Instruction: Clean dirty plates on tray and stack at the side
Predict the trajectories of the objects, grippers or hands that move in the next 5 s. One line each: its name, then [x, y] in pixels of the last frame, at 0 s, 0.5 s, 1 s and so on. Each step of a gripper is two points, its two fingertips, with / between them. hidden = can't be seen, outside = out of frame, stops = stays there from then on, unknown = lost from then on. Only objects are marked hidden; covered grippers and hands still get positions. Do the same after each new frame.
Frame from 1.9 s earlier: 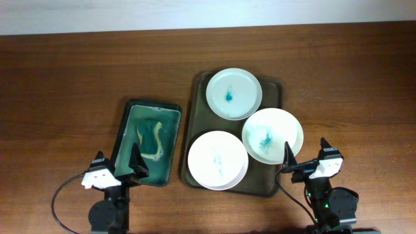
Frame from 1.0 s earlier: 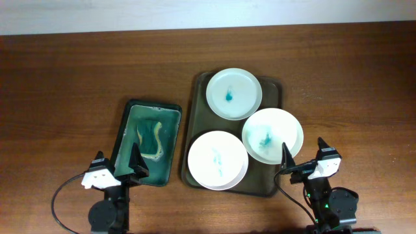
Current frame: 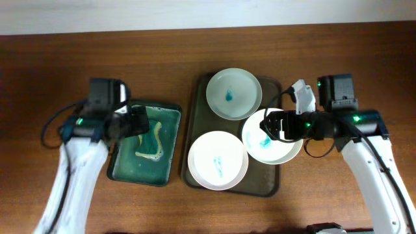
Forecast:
green and yellow sponge: [149, 139] [151, 143] [149, 145] [151, 143] [151, 145] [149, 118] [159, 112] [180, 121] [200, 129] [221, 138] [224, 137]
pale pink plate: [218, 160] [218, 160] [218, 160] [218, 160] [218, 160] [218, 160] [220, 150] [223, 146] [225, 142] [227, 138] [228, 137]
cream white plate: [272, 136] [272, 136] [272, 136] [272, 136] [272, 136] [272, 136] [280, 129] [283, 128] [285, 126] [288, 124] [289, 124]
pale blue plate: [234, 94] [234, 94] [234, 94] [234, 94] [234, 94] [234, 94] [234, 94] [235, 91] [237, 88] [238, 85] [238, 84]
robot's left gripper: [115, 125]/[145, 118] [151, 139]/[151, 139] [140, 126]/[148, 124] [140, 123]/[157, 121] [152, 146]/[152, 146] [147, 118]/[147, 118] [158, 116]/[158, 116] [204, 135]/[204, 135] [222, 143]/[222, 143] [222, 134]/[222, 134] [224, 149]/[224, 149]
robot's right gripper: [262, 125]/[288, 124] [263, 125]/[285, 123] [263, 125]/[285, 123] [263, 125]/[285, 123] [266, 133]/[284, 133] [247, 163]/[257, 162] [248, 146]/[248, 146] [252, 141]/[252, 141] stops

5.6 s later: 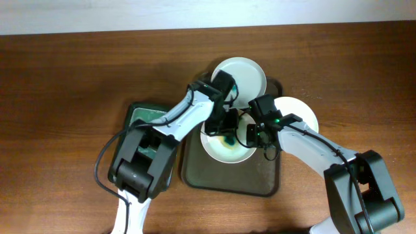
green and yellow sponge: [228, 136] [225, 144] [193, 143] [155, 140] [159, 138] stops
pale pink plate: [229, 136] [228, 139] [226, 141] [225, 144] [242, 135] [239, 122] [238, 119] [238, 119] [238, 119] [320, 93] [353, 124]
robot's left gripper: [231, 134]/[231, 134] [229, 144]/[229, 144] [162, 115]/[162, 115] [150, 136]/[165, 135] [131, 117]/[166, 114] stops
robot's right gripper: [257, 139]/[257, 139] [256, 140]/[257, 140] [254, 141]/[254, 141] [252, 142]/[252, 142] [272, 128]/[272, 128] [264, 121]/[264, 121] [258, 121]/[258, 121] [258, 121]/[259, 121] [259, 121]/[259, 121] [346, 108]/[346, 109] [363, 139]/[370, 154]

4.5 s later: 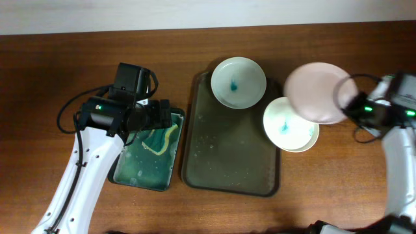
green and yellow sponge: [159, 138] [159, 138] [159, 138] [159, 138] [159, 138] [159, 138] [159, 138] [159, 138] [158, 138] [156, 138] [154, 130]
pale pink plate: [320, 93] [353, 124] stops
cream white plate: [291, 124] [291, 124] [281, 128] [257, 137] [233, 147] [229, 146] [234, 137] [235, 135] [234, 139] stops
robot's left gripper: [131, 117]/[166, 114] [131, 117]/[166, 114] [131, 117]/[166, 114] [131, 117]/[166, 114] [131, 117]/[166, 114] [131, 117]/[166, 114] [137, 114]/[172, 111] [142, 118]/[172, 116] [150, 127]/[167, 126] [161, 134]/[161, 134] [158, 118]/[158, 118]
robot's right gripper: [346, 108]/[346, 109] [363, 139]/[370, 154] [299, 103]/[315, 104] [306, 122]/[306, 122] [261, 148]/[262, 148] [245, 126]/[251, 121] [261, 138]/[263, 138] [260, 131]/[264, 131] [260, 138]/[260, 138] stops

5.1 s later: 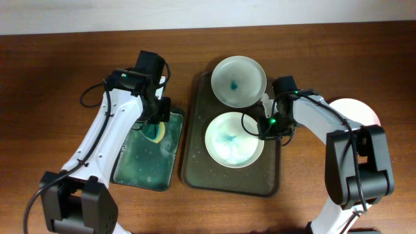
green and yellow sponge: [153, 129] [153, 129] [224, 129] [242, 140] [218, 139] [238, 137] [223, 138] [187, 132] [152, 125] [150, 131] [148, 137]
cream white plate: [234, 140] [234, 140] [234, 140] [237, 139] [234, 138] [236, 134] [233, 134] [232, 135] [233, 133] [234, 130] [236, 127]
robot's left gripper: [157, 118]/[157, 118] [156, 117]/[156, 117] [228, 118]/[228, 118] [249, 135]/[249, 135] [212, 134]/[212, 134] [246, 131]/[246, 131] [232, 146]/[232, 146] [203, 124]/[203, 124] [147, 119]/[147, 119] [133, 127]/[161, 122] [125, 122]/[159, 114]
robot's right gripper: [260, 138]/[260, 138] [260, 138]/[260, 138] [260, 138]/[260, 138] [262, 139]/[263, 139] [260, 139]/[260, 139] [261, 139]/[262, 139] [260, 139]/[260, 139] [259, 139]/[259, 139] [259, 139]/[259, 139] [263, 138]/[263, 138] [272, 118]/[272, 118]

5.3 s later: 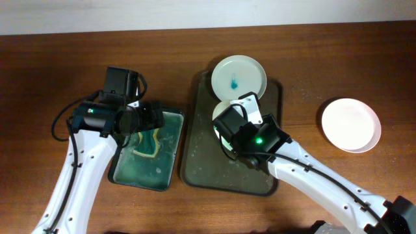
cream white plate: [237, 125] [237, 123] [238, 121] [238, 121] [238, 121] [249, 116] [293, 114] [347, 117] [348, 122] stops
pale blue plate: [239, 81] [239, 81] [239, 81] [239, 81] [239, 81] [239, 81] [239, 81] [239, 81] [238, 82] [238, 91] [244, 110]
robot's right gripper: [265, 121]/[265, 121] [256, 120]/[257, 120] [258, 119]/[258, 119] [258, 119]/[258, 119] [258, 119]/[258, 119] [258, 117]/[258, 117] [333, 107]/[333, 107] [362, 138]/[369, 147] [281, 81]/[293, 82] [264, 89]/[264, 89] [280, 124]/[280, 124]

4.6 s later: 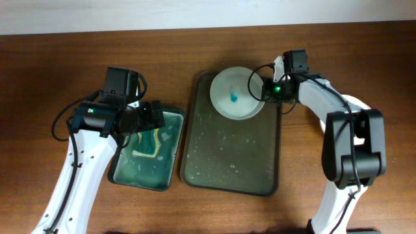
green and yellow sponge: [147, 141] [147, 141] [147, 141] [148, 145] [150, 145] [152, 144] [153, 147] [156, 139] [169, 118] [216, 121] [229, 135]
pale blue plate: [238, 93] [243, 114] [238, 133] [237, 136] stops
robot's left gripper: [125, 122]/[159, 115] [125, 122]/[159, 115] [126, 122]/[160, 113] [145, 147]/[157, 145] [145, 141]/[159, 138] [151, 127]/[151, 127] [140, 127]/[157, 126] [155, 143]/[155, 143] [170, 105]/[170, 105] [224, 116]/[224, 116] [222, 129]/[222, 129]
robot's right gripper: [263, 94]/[264, 94] [276, 132]/[276, 132] [266, 123]/[273, 123] [268, 120]/[277, 120] [267, 120]/[278, 120] [267, 120]/[278, 120] [266, 120]/[279, 120] [271, 125]/[281, 125] [260, 129]/[267, 129] [259, 133]/[259, 133] [258, 133]/[258, 133]

